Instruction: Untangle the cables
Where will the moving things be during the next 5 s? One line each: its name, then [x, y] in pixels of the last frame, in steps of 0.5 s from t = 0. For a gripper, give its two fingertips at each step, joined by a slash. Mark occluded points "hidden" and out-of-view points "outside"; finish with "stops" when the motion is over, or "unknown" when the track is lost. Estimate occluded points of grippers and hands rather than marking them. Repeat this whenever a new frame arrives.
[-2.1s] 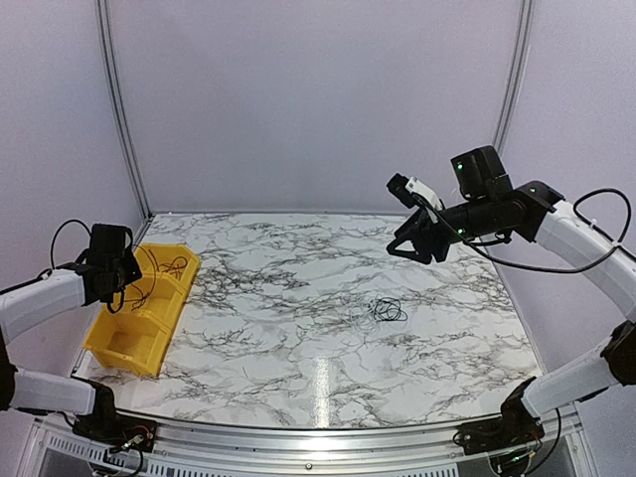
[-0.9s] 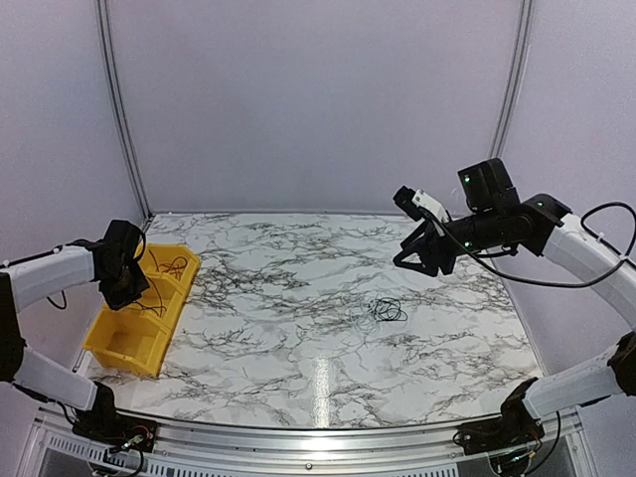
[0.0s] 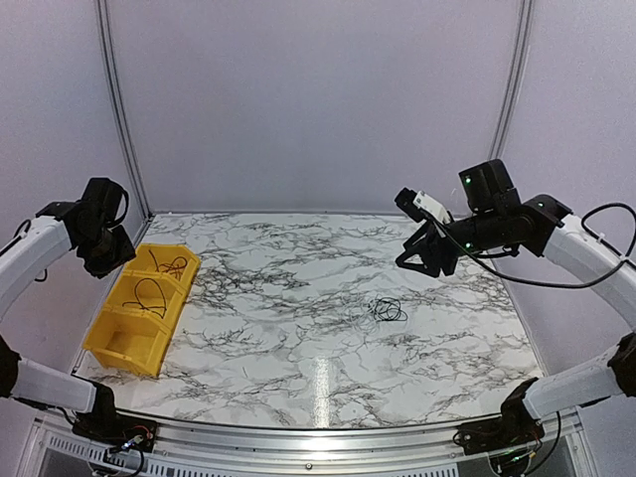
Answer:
black cable: [388, 310] [388, 310] [388, 310] [388, 309] [386, 304] [387, 292] [386, 251] [387, 116] [384, 156] [387, 186] [391, 212]
robot's left gripper: [111, 267]/[128, 256] [193, 217]/[212, 214] [254, 258]/[280, 262] [284, 265]/[310, 266] [319, 274]/[344, 277] [357, 281]/[380, 282] [370, 298]/[382, 297] [371, 305]/[382, 304] [372, 260]/[391, 258] [348, 241]/[369, 241] [360, 214]/[384, 218]
robot's right gripper: [399, 261]/[407, 247] [417, 261]/[424, 252] [413, 303]/[417, 291] [396, 311]/[399, 298] [391, 294]/[391, 293] [394, 278]/[394, 278] [392, 202]/[392, 201] [435, 76]/[435, 75] [426, 104]/[426, 104] [417, 134]/[417, 134] [406, 158]/[406, 158]

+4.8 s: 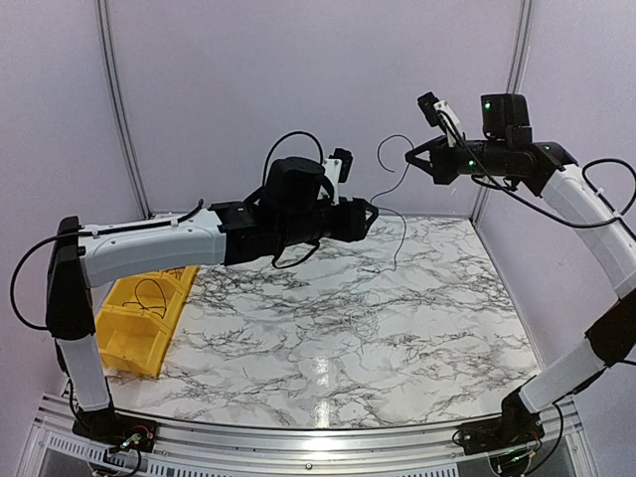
black cable: [390, 207] [394, 212] [397, 213] [390, 210] [379, 207] [376, 207] [382, 211] [363, 223] [292, 248] [201, 248] [152, 258]
robot's left gripper: [353, 211]/[377, 214] [366, 244]/[388, 248] [379, 244]/[397, 248] [388, 247]/[406, 251] [361, 245]/[380, 247] [341, 228]/[363, 234] [357, 187]/[376, 197] [369, 197]/[369, 197] [276, 196]/[276, 196] [166, 197]/[166, 197] [117, 208]/[118, 208]
robot's right gripper: [407, 157]/[407, 157] [407, 154]/[407, 154] [401, 152]/[401, 152] [400, 149]/[400, 149] [400, 149]/[400, 149] [403, 146]/[403, 146] [403, 146]/[403, 146] [407, 169]/[407, 169] [397, 217]/[407, 217] [408, 228]/[419, 226] [416, 236]/[427, 233]

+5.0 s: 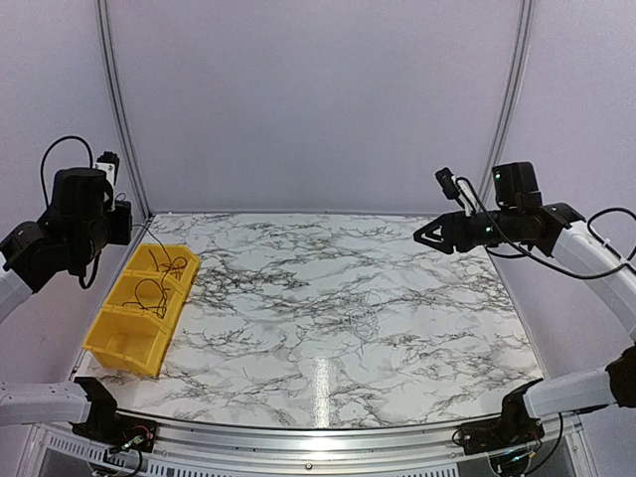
black cable: [151, 258] [149, 284] [150, 289] [152, 293] stops
robot's left gripper: [117, 208]/[118, 208] [95, 227]/[96, 227] [91, 236]/[91, 237] [107, 247]/[107, 247] [135, 269]/[136, 269] [142, 288]/[142, 288] [147, 296]/[148, 296] [131, 283]/[146, 277] [152, 227]/[171, 222] [220, 229]/[262, 234] [228, 235]/[269, 243]
robot's right gripper: [416, 236]/[427, 233] [427, 245]/[438, 242] [428, 247]/[440, 243] [428, 249]/[439, 246] [424, 251]/[436, 248] [424, 253]/[436, 250] [425, 253]/[437, 249] [423, 256]/[435, 252] [405, 266]/[412, 256] [383, 290]/[388, 282] [373, 288]/[378, 281]

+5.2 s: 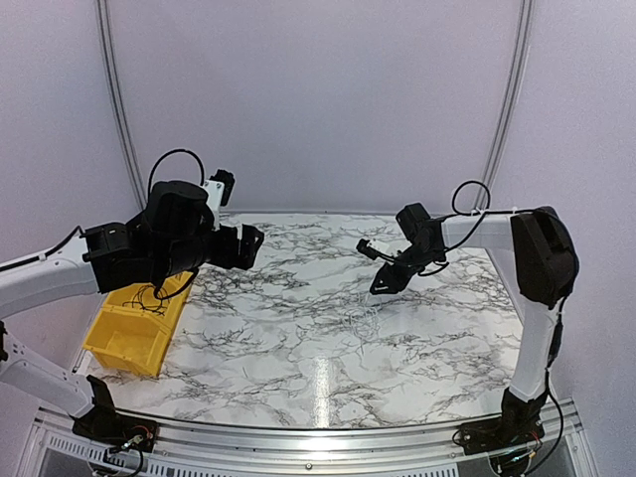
white cable: [365, 315] [364, 305] [359, 283] [357, 253] [364, 222] [342, 233] [301, 226] [221, 239] [144, 265] [128, 321] [126, 338]
robot's left gripper: [221, 228]/[263, 238] [195, 218]/[240, 223] [309, 251]/[332, 269] [346, 265]/[358, 274] [361, 273]/[361, 273] [333, 217]/[334, 217] [294, 224]/[294, 224] [225, 211]/[226, 211] [122, 266]/[123, 266] [101, 313]/[101, 312] [97, 328]/[98, 326]
robot's right gripper: [372, 292]/[376, 286] [370, 258]/[370, 258] [360, 219]/[360, 219] [364, 178]/[364, 177] [397, 92]/[397, 92] [404, 189]/[416, 178] [365, 297]/[374, 273] [351, 301]/[361, 279] [343, 293]/[352, 271] [344, 291]/[353, 269] [348, 293]/[357, 270]

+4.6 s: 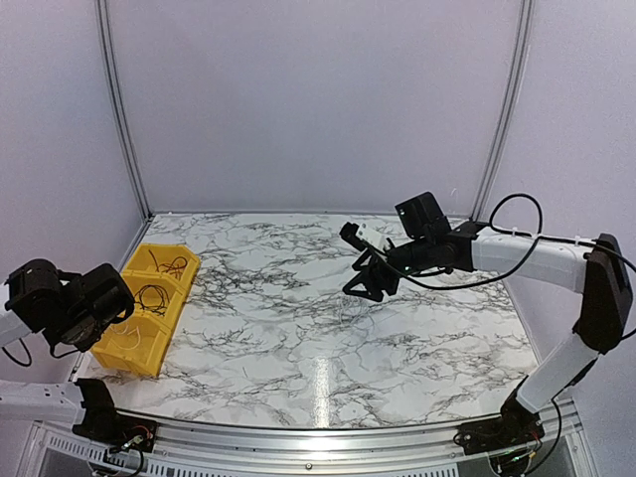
white cable: [361, 330] [361, 330] [361, 330] [361, 330] [361, 330] [359, 322] [353, 285] [358, 252] [360, 238] [360, 227] [346, 228]
robot's left gripper: [100, 316]/[100, 315] [98, 329]/[102, 324] [99, 322]/[112, 309] [169, 249]/[191, 246] [221, 265]/[262, 266] [232, 265]/[261, 265] [296, 282]/[318, 302] [334, 266]/[361, 285] [344, 249]/[368, 261] [335, 236]/[358, 248] [357, 240]/[357, 240]
robot's right gripper: [345, 290]/[354, 268] [349, 294]/[358, 271] [354, 294]/[363, 270] [392, 294]/[397, 275] [380, 340]/[375, 322] [367, 338]/[365, 334] [340, 251]/[340, 250] [342, 219]/[342, 219] [344, 204]/[344, 204] [344, 201]/[344, 201] [345, 202]/[349, 195]

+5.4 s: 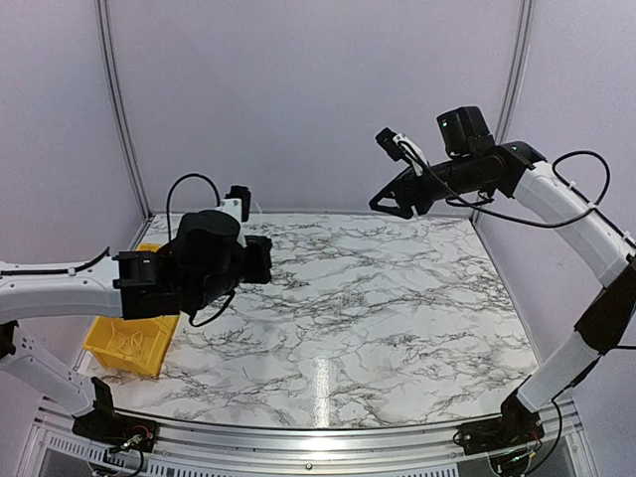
white cable: [257, 240] hidden [130, 345] stops
white cable: [347, 303] [347, 303] [347, 303] [347, 303] [347, 303] [347, 303] [347, 302] [346, 277] [343, 235] [356, 185] [360, 207]
robot's left gripper: [270, 244]/[270, 244] [146, 286]/[146, 286] [107, 314]/[121, 303] [117, 251]/[140, 238] [238, 257]/[259, 257] [269, 277]/[299, 275] [291, 285]/[318, 286] [332, 276]/[354, 276] [338, 287]/[347, 286] [322, 305]/[337, 304] [325, 216]/[350, 211]
robot's right gripper: [372, 205]/[383, 194] [374, 211]/[386, 199] [381, 216]/[393, 203] [390, 230]/[400, 216] [384, 294]/[388, 284] [362, 287]/[369, 280] [360, 290]/[360, 290] [348, 268]/[348, 268] [357, 204]/[357, 204] [379, 156]/[379, 156] [373, 187]/[374, 187]

